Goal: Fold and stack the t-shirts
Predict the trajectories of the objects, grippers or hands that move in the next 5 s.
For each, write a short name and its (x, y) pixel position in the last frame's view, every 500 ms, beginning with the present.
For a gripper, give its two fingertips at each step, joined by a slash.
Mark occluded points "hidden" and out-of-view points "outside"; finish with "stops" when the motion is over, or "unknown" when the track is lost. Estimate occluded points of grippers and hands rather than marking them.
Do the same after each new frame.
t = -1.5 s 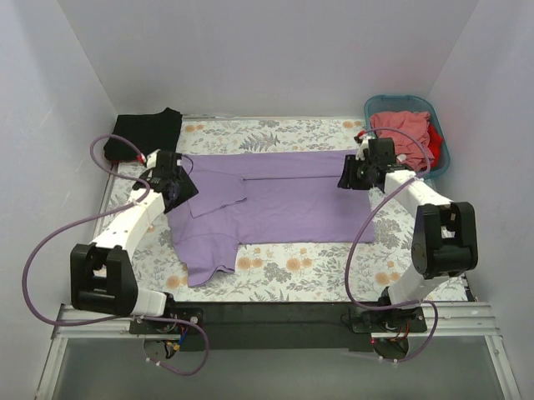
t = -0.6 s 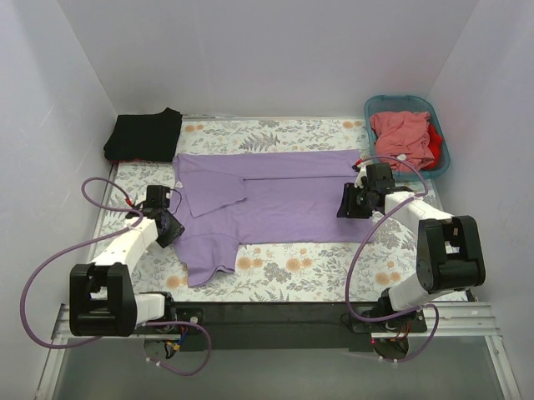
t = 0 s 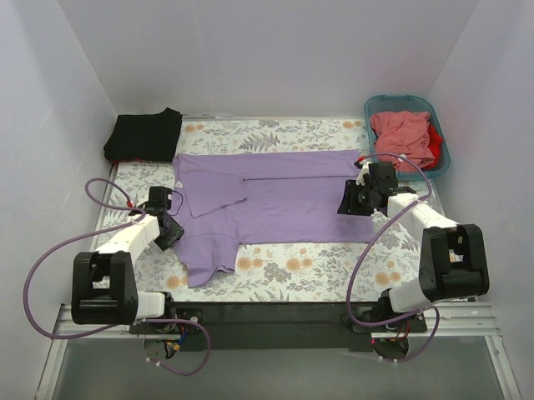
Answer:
purple t-shirt: (264, 203) (264, 203) (264, 203) (264, 203) (264, 203) (264, 203) (264, 204) (262, 205) (260, 195) (260, 191) (260, 190)
robot's left gripper: (175, 243)/(177, 236) (174, 235)/(175, 227) (174, 244)/(176, 236) (174, 238)/(174, 238) (174, 237)/(174, 237) (174, 238)/(174, 238) (175, 238)/(175, 238) (170, 231)/(170, 231) (170, 202)/(170, 202) (172, 194)/(172, 194) (172, 190)/(172, 190)
robot's right gripper: (339, 210)/(348, 211) (339, 210)/(348, 211) (339, 210)/(349, 210) (350, 215)/(361, 216) (366, 230)/(379, 235) (363, 237)/(375, 242) (371, 239)/(371, 239) (376, 225)/(376, 225) (376, 207)/(376, 207) (375, 189)/(375, 189) (373, 189)/(373, 189)

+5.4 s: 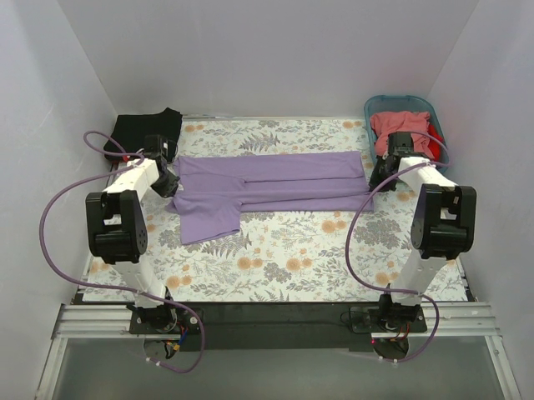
purple t-shirt: (260, 189) (260, 188) (260, 188) (260, 187) (260, 187) (260, 187) (260, 187) (262, 186) (266, 183) stops
robot's left gripper: (173, 192)/(173, 192) (174, 188)/(174, 188) (173, 187)/(173, 187) (174, 187)/(174, 187) (169, 192)/(172, 177) (189, 213)/(195, 196) (201, 241)/(209, 228) (204, 233)/(208, 226) (207, 209)/(207, 209) (212, 166)/(212, 166) (213, 159)/(213, 159)
robot's right gripper: (373, 189)/(373, 189) (371, 188)/(371, 188) (371, 184)/(371, 184) (369, 185)/(369, 186) (365, 178)/(376, 181) (340, 203)/(352, 205) (326, 215)/(339, 216) (326, 218)/(339, 218) (326, 218)/(339, 218) (326, 219)/(338, 219) (323, 217)/(334, 217)

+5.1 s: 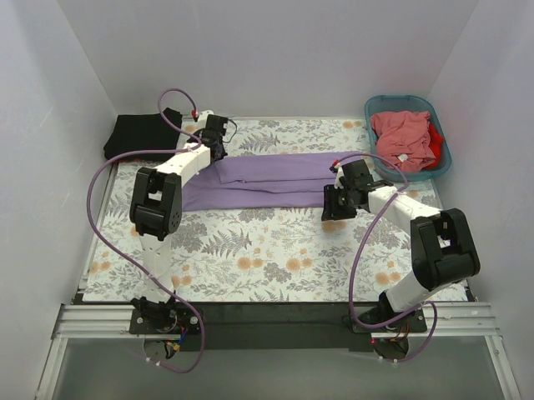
purple t-shirt: (269, 182) (269, 182) (269, 182) (269, 182) (269, 182) (269, 182) (267, 185) (264, 198) (262, 202) stops
robot's left gripper: (216, 155)/(216, 155) (215, 156)/(224, 143) (168, 189)/(171, 167) (177, 212)/(179, 192) (173, 213)/(175, 198) (172, 204)/(172, 196) (169, 210)/(169, 210) (157, 232)/(157, 229) (172, 213)/(175, 200) (243, 215)/(250, 208) (249, 225)/(254, 220)
robot's right gripper: (322, 218)/(333, 217) (323, 218)/(334, 217) (342, 203)/(353, 207) (345, 201)/(356, 205) (354, 194)/(364, 200) (357, 194)/(365, 199) (363, 197)/(369, 202) (368, 212)/(374, 218) (328, 201)/(335, 202) (279, 218)/(285, 216) (266, 221)/(271, 221)

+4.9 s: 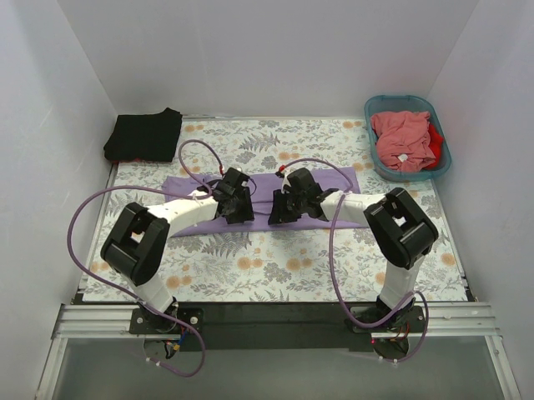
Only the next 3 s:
robot's left gripper: (249, 222)/(254, 216) (247, 230)/(252, 225) (246, 231)/(252, 226) (246, 231)/(252, 226) (246, 232)/(251, 227) (245, 230)/(250, 224) (244, 223)/(248, 217)
robot's right gripper: (268, 221)/(273, 220) (263, 218)/(267, 217) (264, 202)/(268, 202) (286, 179)/(291, 178) (311, 201)/(315, 201) (324, 201)/(328, 202) (338, 186)/(342, 187)

